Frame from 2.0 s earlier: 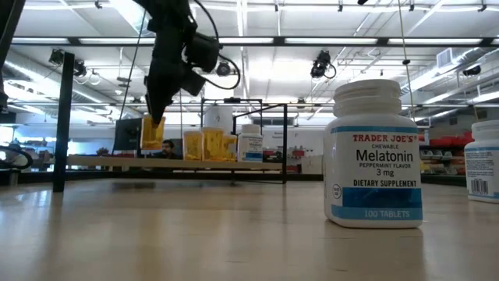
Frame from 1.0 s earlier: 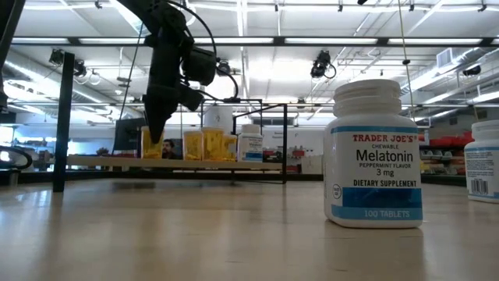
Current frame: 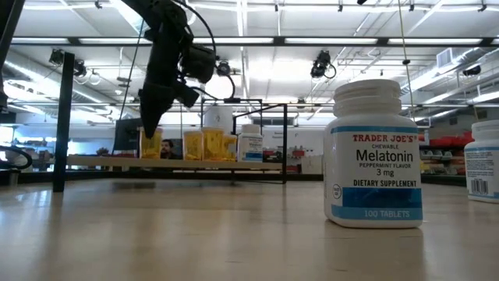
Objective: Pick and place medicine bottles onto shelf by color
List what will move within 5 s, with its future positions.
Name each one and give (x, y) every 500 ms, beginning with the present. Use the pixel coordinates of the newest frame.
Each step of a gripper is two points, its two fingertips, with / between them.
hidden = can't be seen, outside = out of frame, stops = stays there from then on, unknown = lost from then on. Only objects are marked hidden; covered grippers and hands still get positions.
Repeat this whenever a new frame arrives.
white melatonin bottle: (373, 154) (373, 154) (373, 154) (373, 154) (374, 154) (376, 154) (376, 154) (377, 154) (377, 154) (371, 155) (279, 122)
robot's left gripper: (148, 138)/(149, 138) (176, 105)/(181, 99) (215, 64)/(227, 46) (278, 5)/outside outside (364, 38)/outside (369, 88)/(389, 19) (365, 138)/(381, 109) (368, 137)/(388, 110) (365, 136)/(379, 116) (265, 109)/(265, 99)
robot's right gripper: outside/(359, 1) outside/(359, 1) outside outside outside outside outside stops

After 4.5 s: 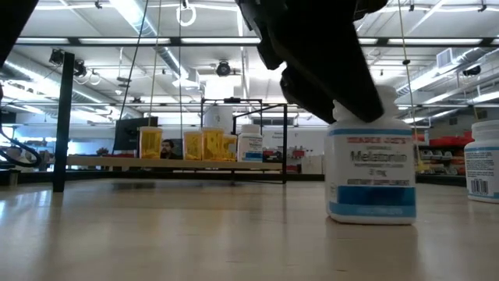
white melatonin bottle: (370, 155) (273, 120) (213, 93) (178, 73) (141, 90) (107, 123) (104, 132) (108, 134) (101, 134) stops
robot's left gripper: (360, 137)/(373, 118) (257, 109)/(257, 101) (208, 82)/(210, 76) (177, 64)/(180, 60) (142, 84)/(151, 80) (110, 115)/(119, 113) (112, 124)/(121, 123) (112, 125)/(122, 125) (112, 125)/(123, 124) (141, 95)/(154, 90) (219, 45)/(231, 27)

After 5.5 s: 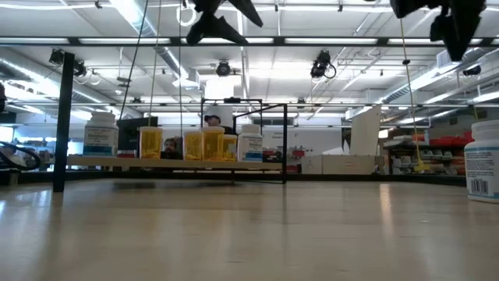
white melatonin bottle: (492, 162) (492, 162) (492, 162) (492, 162) (492, 162) (492, 162) (494, 162) (497, 162) (443, 153) (352, 138) (277, 131)
robot's left gripper: (248, 43)/(262, 25) (259, 38)/(273, 19) (264, 29)/(276, 6) (266, 23)/outside (262, 20)/outside (260, 17)/outside (260, 17)/outside (260, 17)/outside (259, 19)/outside (223, 0)/outside outside
robot's right gripper: (460, 40)/(454, 61) (447, 53)/(451, 72) (441, 56)/(454, 72) (483, 80)/(472, 94) outside/(483, 99) outside/(493, 126) outside/(495, 146) outside/(497, 146) (471, 126)/(460, 132) (367, 95)/(368, 107) (274, 112)/(283, 121)

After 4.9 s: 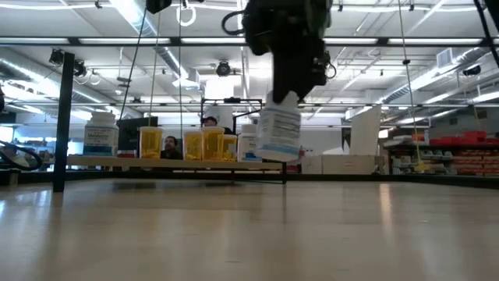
white melatonin bottle: (279, 126) (267, 150) (261, 161) stops
robot's left gripper: (204, 2)/outside outside outside (176, 14)/outside stops
robot's right gripper: (281, 106)/(289, 116) (258, 143)/(269, 148) (256, 142)/(268, 148) (268, 103)/(281, 117) (368, 41)/(377, 62) outside outside outside outside outside outside

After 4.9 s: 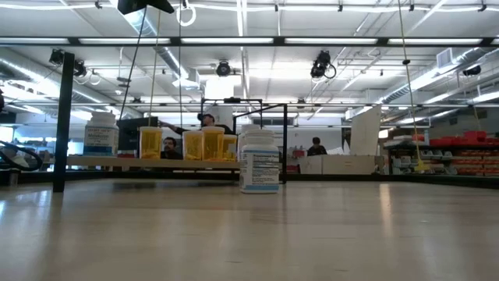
white melatonin bottle: hidden hidden hidden (367, 102) (332, 136) (319, 154) (316, 158) stops
robot's right gripper: outside outside outside (363, 76)/(368, 92) (328, 129)/(337, 139) (315, 136)/(323, 142) (312, 137)/(321, 143) (312, 136)/(321, 143) (312, 104)/(324, 117) (307, 104)/(308, 107) (303, 118)/(303, 118)

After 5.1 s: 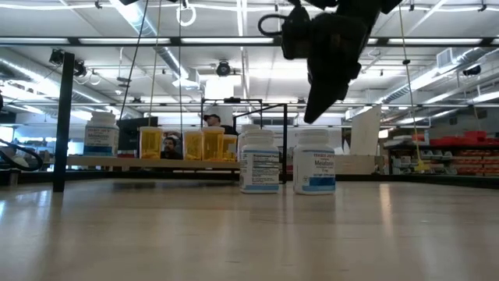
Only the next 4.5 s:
robot's left gripper: (177, 2)/outside (178, 1)/outside outside (187, 6)/outside (227, 7)/outside outside outside (251, 28)/(261, 2) (245, 94)/(256, 73) (248, 128)/(258, 111)
robot's right gripper: (305, 123)/(305, 123) (315, 138)/(315, 138) (300, 121)/(300, 121) (301, 61)/(301, 61) outside outside outside (369, 1)/(369, 1) (357, 17)/(358, 21) (357, 18)/(358, 21)

